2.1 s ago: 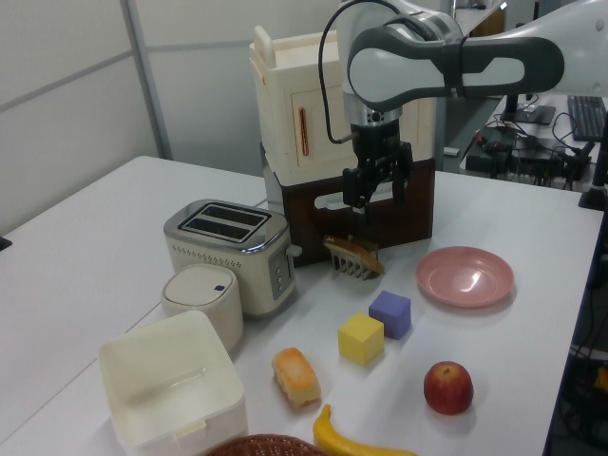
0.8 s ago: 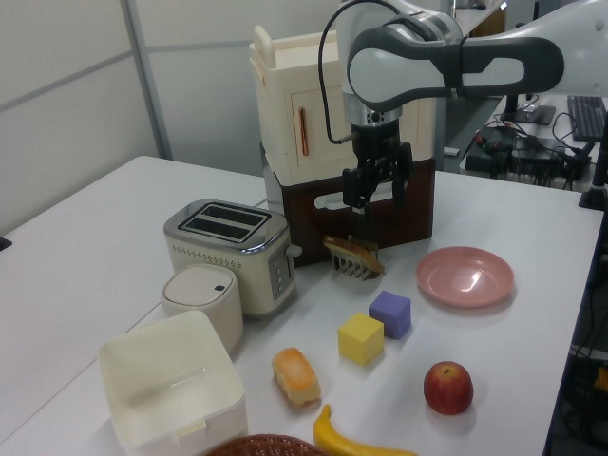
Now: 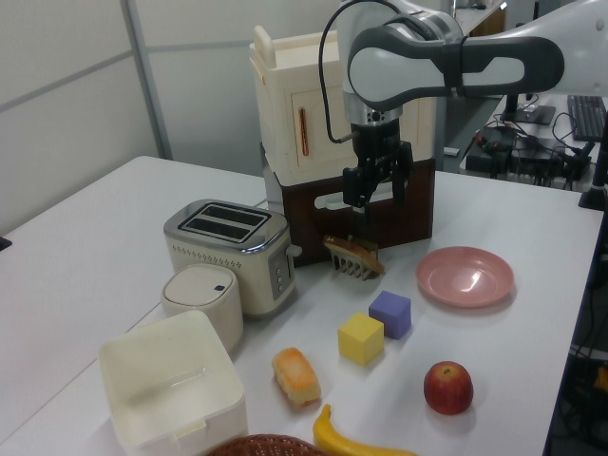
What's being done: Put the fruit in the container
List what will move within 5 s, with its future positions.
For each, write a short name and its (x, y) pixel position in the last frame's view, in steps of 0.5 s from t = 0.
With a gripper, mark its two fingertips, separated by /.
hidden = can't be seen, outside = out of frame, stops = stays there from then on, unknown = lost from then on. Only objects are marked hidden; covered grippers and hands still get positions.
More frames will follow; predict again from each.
red apple: (448, 388) (448, 388) (448, 388) (448, 388) (448, 388) (451, 392) (451, 385) (393, 301) (302, 292) (230, 333) (201, 360)
gripper: (399, 203)/(366, 224) (399, 203)/(367, 224) (411, 226)/(383, 250) (416, 260)/(393, 287) (429, 320)/(412, 353) (442, 372)/(430, 412) (445, 378)/(437, 412) (395, 287)/(376, 314) (307, 272)/(277, 294) (240, 324)/(201, 345) (221, 341)/(177, 359)

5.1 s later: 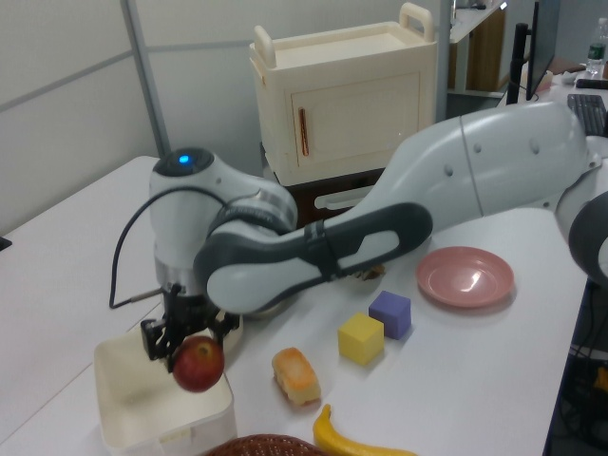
red apple: (198, 364) (192, 391) (201, 411) stops
white plastic container: (164, 393) (167, 393) (179, 390) stops
gripper: (216, 348)/(172, 365) (210, 378)/(166, 394) (224, 403)/(183, 423) (221, 387)/(171, 410) (276, 275)/(229, 301) (386, 199)/(354, 226) (405, 193)/(376, 218) (389, 191)/(357, 214) (380, 197)/(347, 219) (388, 193)/(356, 216) (387, 192)/(356, 215)

